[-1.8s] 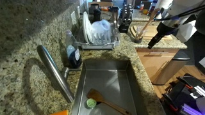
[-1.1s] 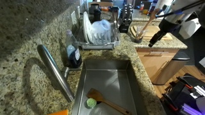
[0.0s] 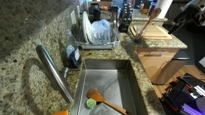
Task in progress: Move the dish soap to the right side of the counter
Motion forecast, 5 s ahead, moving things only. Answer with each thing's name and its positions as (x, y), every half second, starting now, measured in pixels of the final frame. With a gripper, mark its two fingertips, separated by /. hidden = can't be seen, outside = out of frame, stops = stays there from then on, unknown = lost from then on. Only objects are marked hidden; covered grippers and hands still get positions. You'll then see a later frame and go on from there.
gripper: (169, 34)/(168, 29) (160, 49)/(158, 43) (161, 54)/(157, 46) (159, 56)/(152, 46) (153, 45)/(143, 34) (135, 63)/(126, 52) (131, 55)/(123, 45) (105, 36)/(100, 30) (98, 39)/(95, 34) (79, 58)/(79, 51) (80, 55)/(81, 46)

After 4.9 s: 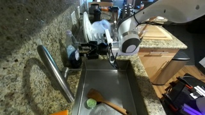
gripper: (80, 55)/(81, 46) (80, 52)/(82, 43) (79, 50)/(81, 41) (73, 47)/(75, 39) (72, 44)/(75, 35) (71, 43)/(74, 34) (68, 42)/(72, 35) (68, 44)/(72, 37) (68, 43)/(72, 37) (66, 40)/(68, 36) (65, 37)/(66, 34)

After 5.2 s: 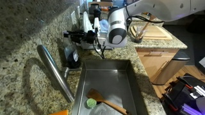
clear bottle of blue dish soap: (71, 52) (79, 51) (102, 57) (111, 52) (128, 45) (133, 39) (128, 34) (124, 30) (125, 29) (127, 31) (126, 31)
gripper: (65, 37)/(67, 34) (80, 33)/(81, 32) (97, 38)/(99, 37) (117, 33)/(117, 32) (140, 24)/(140, 23) (137, 30)/(137, 28) (123, 23)/(125, 22) (123, 17)/(125, 16) (126, 17)/(128, 16) (131, 19)/(133, 18) (132, 19)/(134, 18)

